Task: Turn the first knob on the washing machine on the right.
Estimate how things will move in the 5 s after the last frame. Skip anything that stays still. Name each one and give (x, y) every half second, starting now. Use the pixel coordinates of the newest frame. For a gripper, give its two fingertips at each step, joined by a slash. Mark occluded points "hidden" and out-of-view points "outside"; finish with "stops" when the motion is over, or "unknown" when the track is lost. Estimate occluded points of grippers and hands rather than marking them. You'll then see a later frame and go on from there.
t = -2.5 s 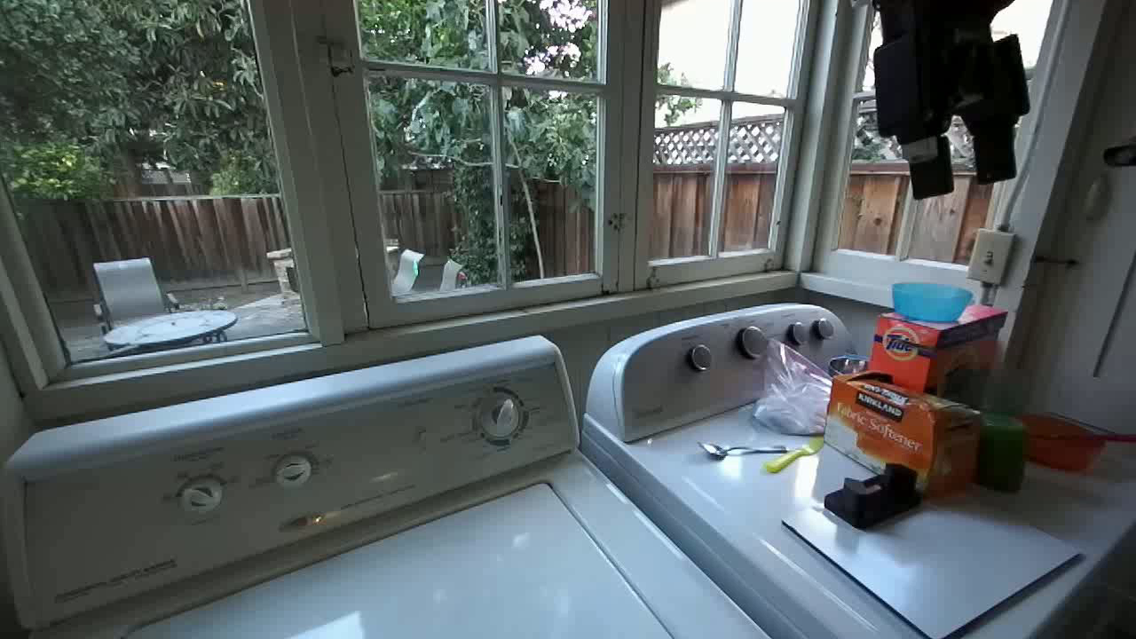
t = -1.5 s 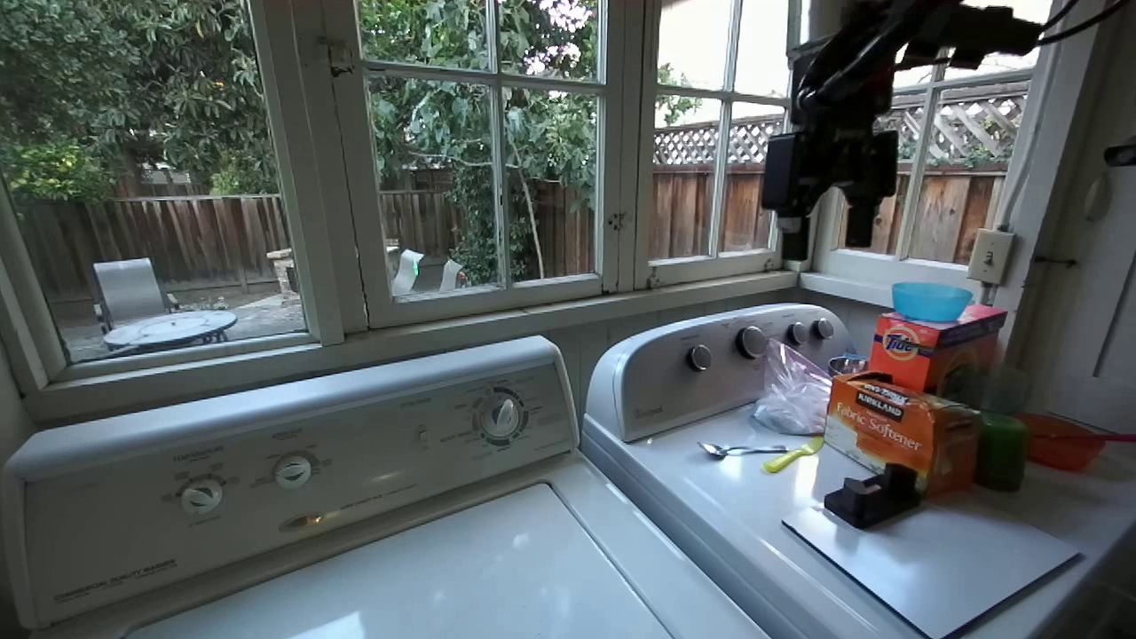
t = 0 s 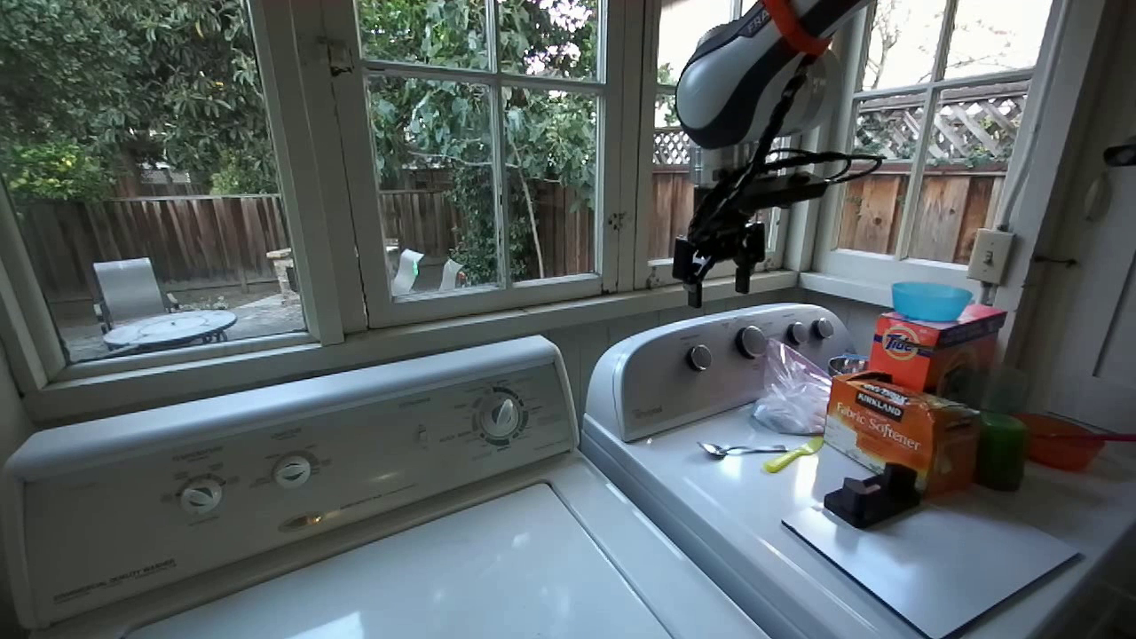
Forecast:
gripper: (741, 294)/(698, 308) (712, 313)/(675, 328) (708, 321)/(673, 336) (708, 331)/(674, 346) (700, 340)/(669, 355) (704, 337)/(672, 351) (722, 346)/(689, 361) (728, 358)/(694, 373) (722, 360)/(691, 371) stops

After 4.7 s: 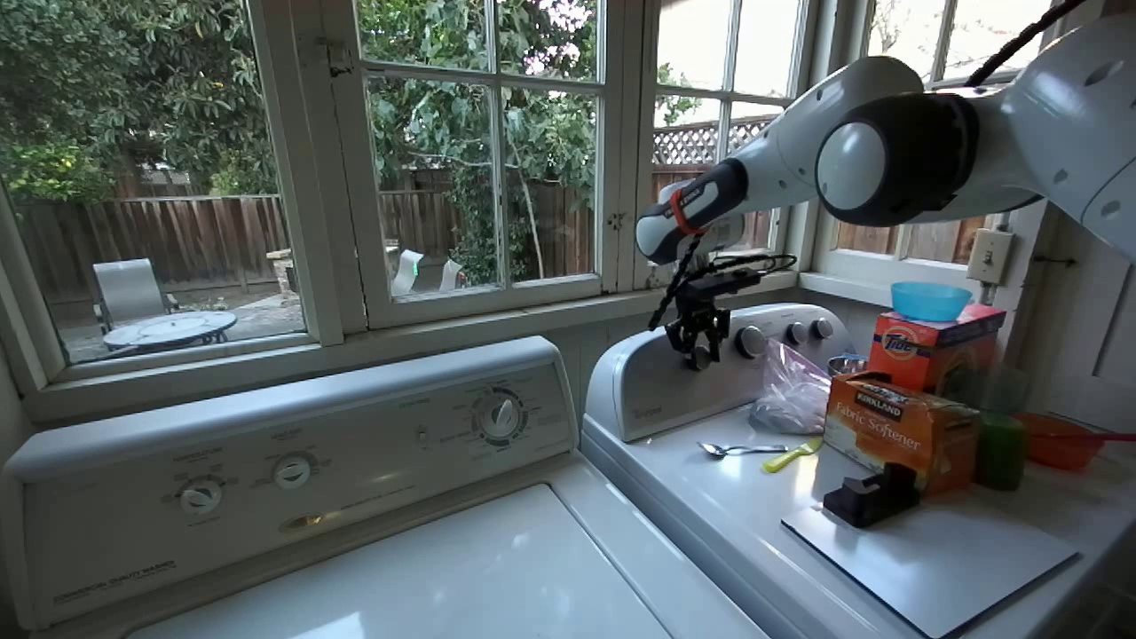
gripper: (716, 362)/(696, 370) (715, 359)/(698, 371) (713, 356)/(700, 372) (710, 354)/(701, 372) (707, 351)/(701, 372) (704, 349)/(702, 372) (699, 348)/(701, 372) (642, 318)/(649, 361) (619, 292)/(623, 335) (707, 295)/(710, 337) (751, 276)/(752, 318)

